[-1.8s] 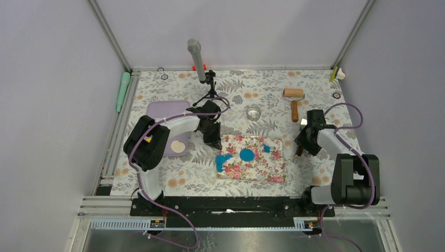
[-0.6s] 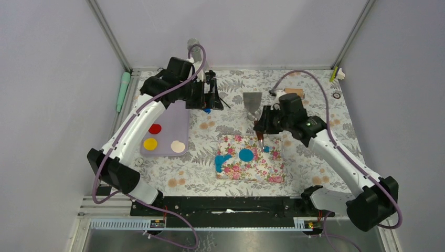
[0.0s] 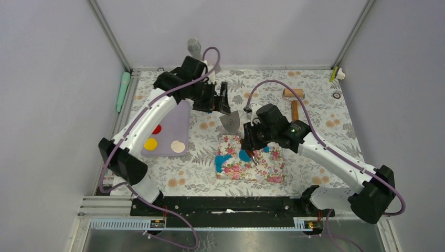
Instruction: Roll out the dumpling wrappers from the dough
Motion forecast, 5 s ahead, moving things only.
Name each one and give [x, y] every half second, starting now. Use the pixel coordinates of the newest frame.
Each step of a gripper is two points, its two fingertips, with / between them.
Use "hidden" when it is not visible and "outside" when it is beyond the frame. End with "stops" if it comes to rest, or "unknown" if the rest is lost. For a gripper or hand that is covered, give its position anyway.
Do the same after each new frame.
metal scraper with wooden handle: [238, 134] [241, 140] [241, 140] [240, 136] [238, 132] [238, 128] [240, 126] stops
robot's left gripper: [212, 111]/[230, 112] [224, 123]/[239, 123] [232, 132]/[239, 132] [237, 136]/[237, 135] [225, 126]/[225, 126] [226, 122]/[226, 122] stops
robot's right gripper: [243, 147]/[246, 145] [246, 151]/[250, 149] [250, 154]/[253, 152] [251, 156]/[258, 151] [259, 131]/[274, 132] [253, 134]/[261, 140] [253, 133]/[256, 137] [253, 130]/[255, 134] stops

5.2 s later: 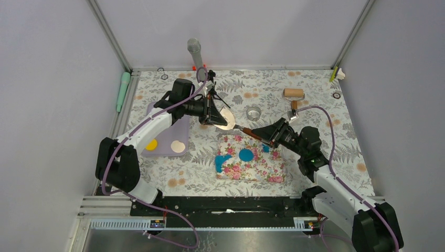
metal scraper with wooden handle: [241, 127] [240, 128] [240, 129] [240, 129] [240, 129] [250, 128] [270, 145] [278, 164] [273, 165] [269, 163] [267, 163]
robot's left gripper: [227, 123]/[228, 123] [227, 125]/[227, 124] [226, 125]/[227, 124] [227, 125]/[227, 125] [227, 125]/[227, 124] [220, 128]/[227, 121] [199, 126]/[211, 121] [209, 136]/[223, 135] [213, 137]/[227, 136] [215, 140]/[229, 138] [218, 141]/[231, 139]
robot's right gripper: [252, 131]/[253, 133] [250, 132]/[251, 136] [250, 133]/[251, 135] [250, 133]/[251, 135] [250, 133]/[251, 135] [257, 132]/[258, 134] [276, 147]/[280, 149] [282, 164]/[286, 166] [277, 164]/[281, 166] [272, 162]/[276, 165] [273, 165]/[276, 168]

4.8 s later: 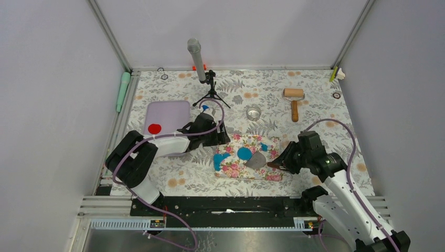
metal scraper with wooden handle: [268, 163] [267, 162] [269, 160] [267, 156] [264, 156] [267, 159] [272, 156] [269, 148] [260, 143] [251, 137] [246, 136]
blue dough disc: [244, 153] [244, 151] [247, 149] [247, 148] [244, 150] [247, 153] [252, 153] [247, 145] [238, 139] [229, 133] [225, 132]
floral tray: [248, 157] [248, 154] [250, 152] [250, 152] [253, 152] [256, 154] [260, 156] stops
large blue dough scrap: [220, 160] [221, 158] [223, 157] [223, 157] [225, 157] [228, 158] [231, 161] stops
small blue dough scrap: [264, 147] [264, 144] [266, 141] [266, 141] [268, 143] [271, 145] [274, 146] [274, 146] hidden hidden hidden
yellow dough disc: hidden hidden hidden hidden hidden hidden hidden [151, 144] [153, 145] [155, 146] [159, 150]
cream dough disc: hidden hidden hidden [178, 146] [178, 146] [178, 146] [178, 146] [179, 146] [181, 146] [183, 146] [187, 149]
robot's left gripper: [216, 141]/[229, 140] [219, 140]/[231, 138] [220, 140]/[232, 138] [221, 139]/[233, 137] [223, 139]/[235, 136] [224, 140]/[236, 138] [218, 134]/[232, 134] [180, 129]/[193, 123] [164, 131]/[177, 122] [188, 133]/[198, 125] [197, 145]/[207, 138]
robot's right gripper: [273, 163]/[276, 166] [272, 165]/[275, 168] [276, 162]/[279, 166] [272, 159]/[274, 162] [267, 159]/[270, 161] [269, 161]/[272, 164] [274, 159]/[278, 161] [269, 145]/[272, 147] [243, 140]/[246, 142] [250, 135]/[253, 136] [251, 137]/[255, 139]

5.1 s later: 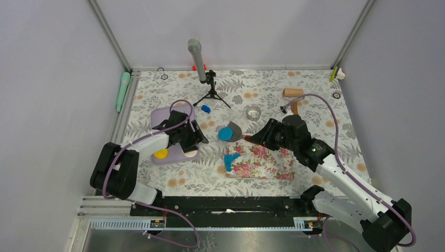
metal scraper with wooden handle: [246, 136] [236, 136] [214, 133] [203, 130] [203, 130] [205, 131] stops
blue dough disc: [225, 134] [215, 135] [194, 134] [184, 133] [183, 134] [184, 135] stops
robot's left gripper: [197, 148]/[207, 141] [195, 129]/[206, 123] [177, 127]/[189, 119] [191, 131]/[198, 122] [195, 131]/[204, 124] [190, 132]/[200, 126] [189, 131]/[199, 125] [187, 132]/[198, 127] [187, 132]/[198, 126] [192, 128]/[201, 121] [191, 130]/[201, 124]
robot's right gripper: [251, 138]/[254, 140] [244, 138]/[247, 140] [212, 129]/[216, 130] [207, 129]/[210, 130] stops

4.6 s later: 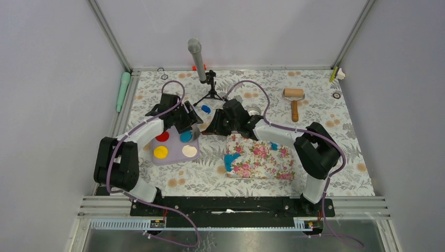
metal scraper with wooden handle: [207, 132] [207, 133] [207, 134] [207, 134] [206, 132] [205, 130] [205, 130] [204, 132] [205, 130] [195, 137] [191, 134]
blue dough disc: [186, 136] [186, 138] [186, 139] [186, 139] [187, 136] [186, 134] [185, 135] [185, 137] [187, 135] [184, 138] [181, 127]
robot's left gripper: [192, 128]/[202, 121] [191, 131]/[200, 124] [189, 132]/[199, 126] [187, 132]/[198, 125] [189, 126]/[199, 120] [195, 131]/[204, 125] [191, 134]/[200, 128] [188, 135]/[198, 129] [190, 122]/[202, 114] [161, 115]/[171, 104] [163, 117]/[172, 105]
robot's right gripper: [206, 131]/[210, 132] [207, 132]/[211, 133] [207, 132]/[211, 133] [207, 132]/[211, 133] [207, 128]/[211, 129] [206, 128]/[210, 129] [206, 128]/[210, 129] [205, 129]/[209, 130] [206, 129]/[210, 129] [198, 137]/[202, 133] [193, 133]/[196, 129]

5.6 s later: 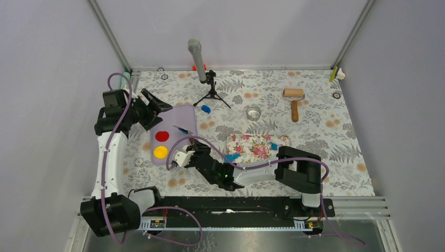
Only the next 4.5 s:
metal scraper with wooden handle: [190, 139] [194, 121] [204, 134] [206, 137] [205, 136] [205, 137] [206, 137] [206, 135] stops
blue dough disc: [183, 131] [183, 118] [187, 136] [188, 139] [187, 139] [187, 140] [187, 140] [186, 139] [186, 136] [185, 134]
robot's left gripper: [162, 118]/[171, 106] [163, 118]/[172, 107] [181, 126]/[190, 117] [189, 130]/[197, 123] [193, 129]/[198, 124] [195, 131]/[200, 126] [192, 133]/[197, 128] [189, 131]/[195, 126] [189, 130]/[195, 125] [191, 122]/[197, 117]
robot's right gripper: [191, 143]/[193, 139] [195, 123]/[200, 120] [204, 136]/[208, 135] [206, 135]/[210, 135] [205, 135]/[209, 135] [205, 135]/[209, 135] [206, 136]/[210, 135] [205, 134]/[209, 134] stops

